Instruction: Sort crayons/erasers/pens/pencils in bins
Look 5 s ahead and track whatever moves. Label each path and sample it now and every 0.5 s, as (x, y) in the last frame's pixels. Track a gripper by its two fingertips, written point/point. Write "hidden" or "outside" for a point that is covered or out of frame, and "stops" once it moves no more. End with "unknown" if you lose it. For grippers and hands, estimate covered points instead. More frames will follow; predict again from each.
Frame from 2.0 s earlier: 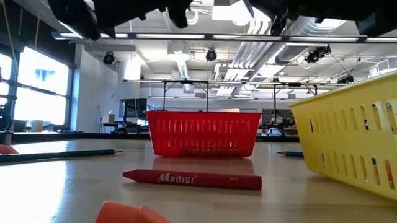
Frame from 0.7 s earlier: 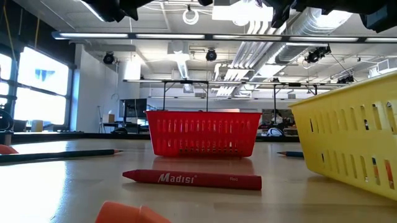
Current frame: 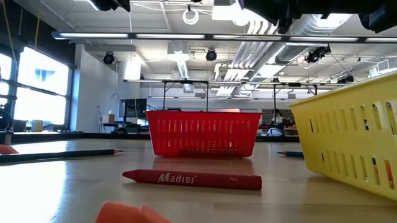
purple pen: hidden (197, 55) (195, 98) (200, 105) hidden hidden hidden hidden hidden hidden hidden
robot's left gripper: outside (210, 33)/(211, 32) (207, 94)/(208, 94) (208, 103)/(208, 103) (210, 99)/(211, 98) (214, 54)/(214, 54) (174, 30)/(174, 30) (145, 24)/(145, 24) (145, 27)/(145, 27) (144, 29)/(144, 29) (136, 41)/(136, 41)
robot's right gripper: outside/(240, 3) (236, 26)/(239, 30) (239, 27)/(239, 28) (239, 31)/(239, 31) (238, 30)/(238, 30) (241, 41)/(241, 41) (248, 40)/(248, 40) (282, 40)/(282, 40) (325, 65)/(325, 65) (337, 96)/(337, 96) (351, 117)/(349, 116)

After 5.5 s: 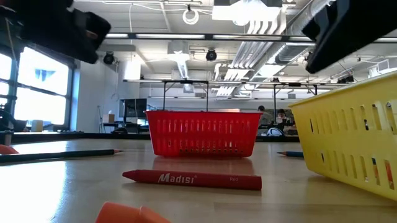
orange cap eraser: (6, 150) (6, 150) (6, 150) (6, 150) (56, 96) (106, 43) (182, 24) (200, 18) (198, 12) (196, 10) (238, 41)
robot's left gripper: (97, 52)/(97, 52) (42, 75)/(34, 73) (18, 124)/outside (8, 145)/outside outside (104, 8)/(104, 8) (177, 15)/(177, 15) (201, 7)/(201, 7) (201, 3)/(201, 3) (202, 7)/outside (194, 24)/(189, 8)
robot's right gripper: (313, 71)/(311, 72) (297, 41)/(297, 41) (308, 33)/(308, 33) (323, 30)/(323, 30) (299, 35)/(299, 35) (221, 56)/(218, 53) (210, 37)/(205, 31) (207, 19)/(201, 14) (204, 16)/(202, 14) (205, 14)/(205, 14) (224, 42)/(224, 42)

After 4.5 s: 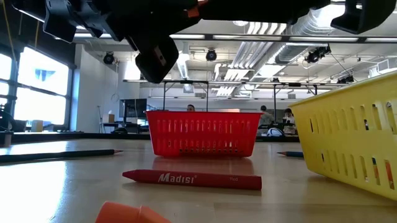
orange cap eraser: (196, 10) (238, 41) (363, 64) (366, 107) hidden hidden hidden hidden hidden hidden hidden
robot's left gripper: (202, 7)/outside (194, 24)/(189, 8) (158, 36)/(157, 35) (148, 49)/(148, 48) (145, 56)/(145, 56) (145, 56)/(145, 56) (145, 58)/(145, 58) stops
robot's right gripper: (205, 14)/(205, 14) (224, 42)/(224, 42) (367, 71)/(366, 71) (369, 102)/(368, 102) (370, 129)/(367, 129) (377, 74)/(353, 83) (359, 57)/(358, 57) (336, 122)/(336, 123) (333, 147)/(332, 148) (338, 160)/(338, 158) (338, 159)/(338, 159)

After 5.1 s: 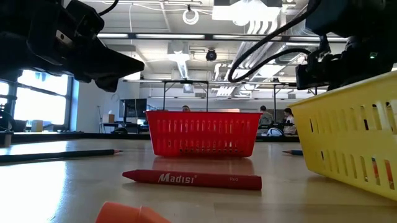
dark blue pencil: (328, 155) hidden (275, 78) (237, 80) (198, 89) (195, 106) hidden hidden hidden hidden hidden
robot's left gripper: (144, 59)/(144, 59) (144, 60)/(144, 60) (160, 53)/(159, 50) (153, 58)/(153, 58) (153, 54)/(153, 54) (154, 50)/(154, 50) (156, 52)/(156, 52) (156, 52)/(156, 52) (156, 53)/(156, 53) (154, 61)/(154, 61) (129, 43)/(129, 43)
robot's right gripper: (336, 156)/(336, 156) (313, 117)/(313, 117) (273, 76)/(273, 76) (218, 68)/(218, 68) (195, 86)/(195, 86) (189, 103)/(189, 103) (194, 116)/(194, 116) (194, 118)/(195, 117) (199, 105)/(199, 104) (208, 88)/(208, 88) (230, 66)/(230, 66)

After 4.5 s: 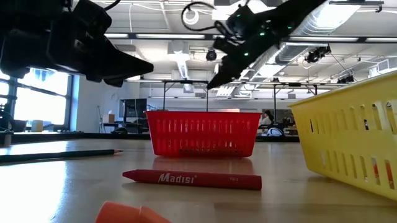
robot's left gripper: (154, 61)/(154, 61) (129, 43)/(129, 43) outside outside outside outside (28, 27)/(28, 27) (35, 76)/(20, 74) (23, 139)/outside (0, 156)/outside outside
robot's right gripper: (208, 88)/(208, 88) (230, 66)/(230, 66) (234, 56)/(234, 56) (238, 54)/(238, 54) (242, 47)/(242, 47) stops

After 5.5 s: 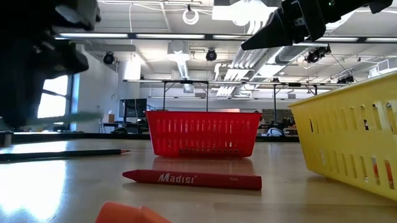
mint green pen: (50, 120) (129, 55) (196, 85) (201, 112) (200, 117) hidden hidden hidden hidden hidden hidden
robot's left gripper: (27, 115)/(25, 115) (140, 46)/(140, 46) (197, 79)/(197, 79) (203, 109)/(203, 109) (203, 111)/(206, 111) (206, 88)/(207, 88) (177, 73)/(177, 73) (159, 70)/(159, 70) (159, 72)/(159, 72) stops
robot's right gripper: (242, 47)/(242, 47) (242, 47)/(242, 47) (242, 47)/(242, 47) (242, 47)/(242, 47) (242, 47)/(242, 47) (244, 50)/(244, 50) (256, 35)/(256, 35) (292, 46)/(292, 46) (264, 87)/(264, 87) (256, 109)/(256, 109) (247, 117)/(247, 117)

